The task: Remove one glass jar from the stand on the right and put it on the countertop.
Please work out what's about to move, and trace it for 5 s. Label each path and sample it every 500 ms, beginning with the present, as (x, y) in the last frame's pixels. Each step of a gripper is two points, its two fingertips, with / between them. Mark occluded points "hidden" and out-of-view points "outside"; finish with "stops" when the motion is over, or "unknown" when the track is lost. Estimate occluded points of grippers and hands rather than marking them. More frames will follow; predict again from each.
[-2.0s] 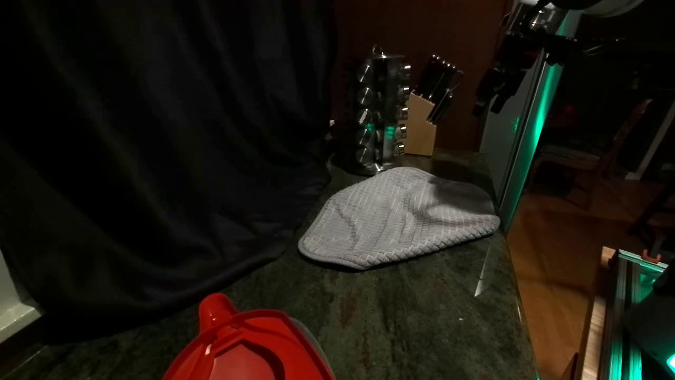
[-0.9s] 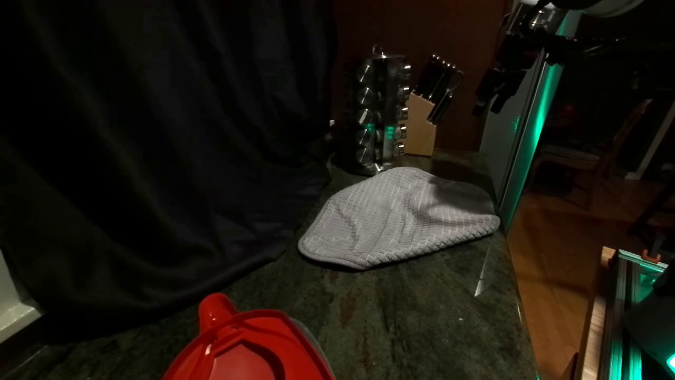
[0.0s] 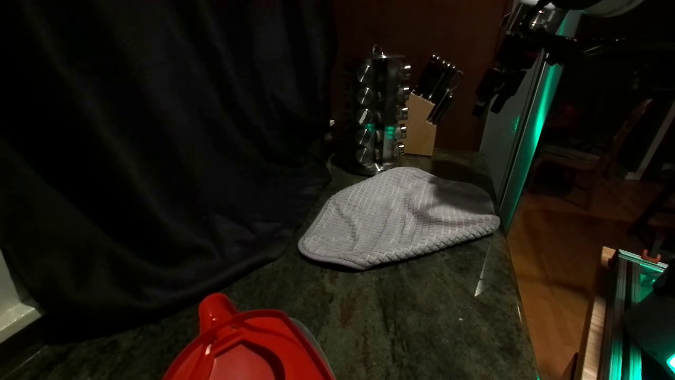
gripper: (493, 112)/(477, 116) (493, 112)/(477, 116) (493, 112)/(477, 116) (493, 112)/(477, 116) (493, 112)/(477, 116) (493, 112)/(477, 116) (493, 112)/(477, 116) (476, 98)/(466, 105) (458, 79)/(459, 85) (441, 70)/(441, 76) (435, 67)/(435, 73)

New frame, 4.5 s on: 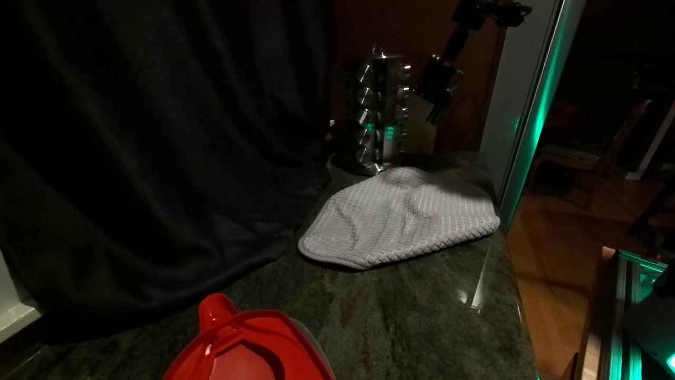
gripper: (441, 70)/(441, 76) (436, 67)/(436, 74) (424, 68)/(426, 74) (415, 70)/(420, 73) (407, 71)/(411, 73) (404, 76)/(406, 78) (403, 77)/(405, 78) (404, 77)/(406, 78) (407, 77)/(409, 78) stops

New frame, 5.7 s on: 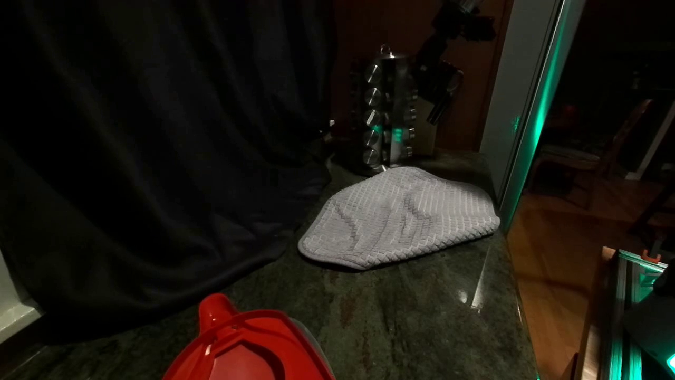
glass spice jar with metal lid: (407, 74) (408, 74) (410, 74) (414, 74) (415, 74) (412, 74) (414, 74) (419, 74) stops
gripper: (413, 77)/(416, 79) (413, 75)/(415, 78) (415, 76)/(418, 79) (419, 77)/(422, 80) (420, 76)/(423, 79) (419, 76)/(421, 78) (418, 75)/(420, 77) (425, 76)/(427, 79) stops

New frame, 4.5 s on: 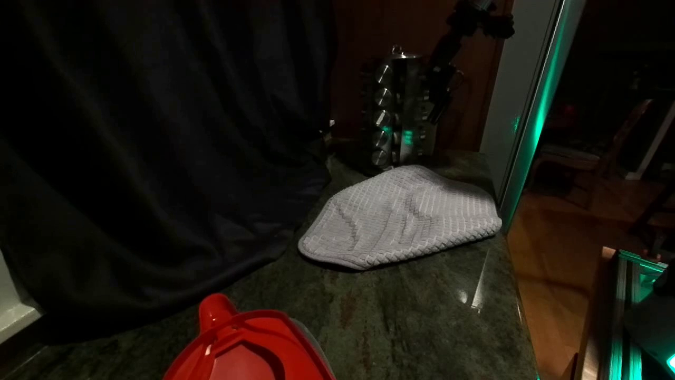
gripper: (427, 76)/(429, 79) (429, 75)/(431, 79) (427, 74)/(429, 78) (429, 75)/(431, 79) (430, 76)/(431, 80) (430, 76)/(432, 80) (431, 78)/(433, 82) (432, 77)/(435, 82) (439, 76)/(442, 81) stops

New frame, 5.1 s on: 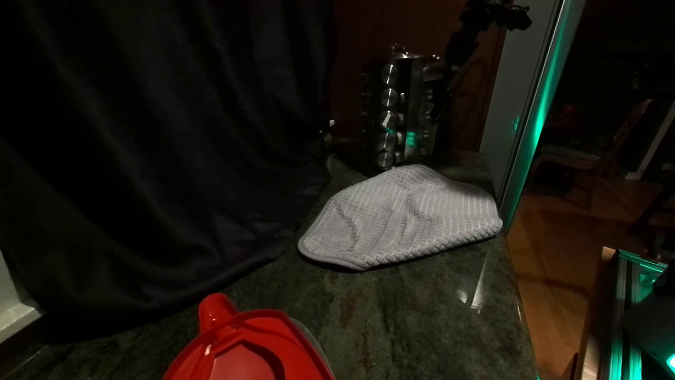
gripper: (443, 74)/(447, 78) (443, 73)/(448, 78) (443, 73)/(447, 77) (442, 73)/(445, 76) (438, 67)/(440, 70) (434, 64)/(434, 64) (434, 60)/(437, 65) (437, 63)/(445, 71) (436, 77)/(445, 83) (436, 77)/(441, 81) (441, 73)/(446, 77)

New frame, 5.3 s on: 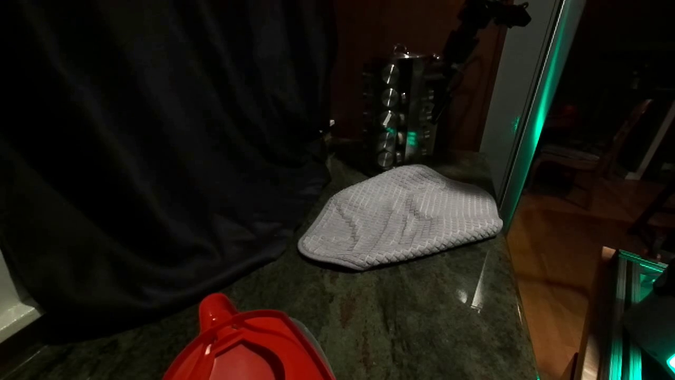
glass spice jar with metal lid: (435, 71) (437, 71) (440, 72) (445, 71) (456, 69) (473, 80) (484, 110) (490, 132) (490, 136) stops
gripper: (442, 73)/(447, 77) (445, 73)/(450, 77) (448, 75)/(454, 79) (453, 70)/(459, 73) (461, 57)/(468, 60) (484, 67)/(491, 71) (491, 98)/(497, 101) (499, 120)/(503, 123) (497, 123)/(501, 126) (497, 125)/(500, 127) (501, 113)/(504, 116)

